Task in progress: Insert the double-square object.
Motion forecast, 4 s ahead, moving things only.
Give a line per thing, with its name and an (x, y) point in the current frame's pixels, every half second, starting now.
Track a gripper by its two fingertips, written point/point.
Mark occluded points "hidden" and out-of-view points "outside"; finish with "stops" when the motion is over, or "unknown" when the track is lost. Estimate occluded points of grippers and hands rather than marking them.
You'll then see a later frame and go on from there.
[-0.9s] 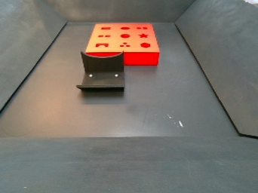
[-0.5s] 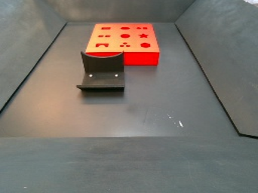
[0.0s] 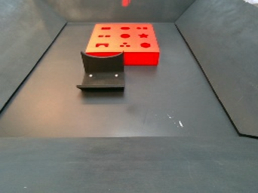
red double-square peg: (126, 2) (117, 6) (108, 11) (107, 14) (106, 16) (104, 19) (104, 21) stops
robot gripper: outside outside (110, 2)/(106, 0) (108, 6)/(106, 4) (105, 10)/(105, 7) (103, 13)/(105, 10) (102, 15)/(105, 12) (102, 15)/(104, 12) (104, 16)/(105, 13)

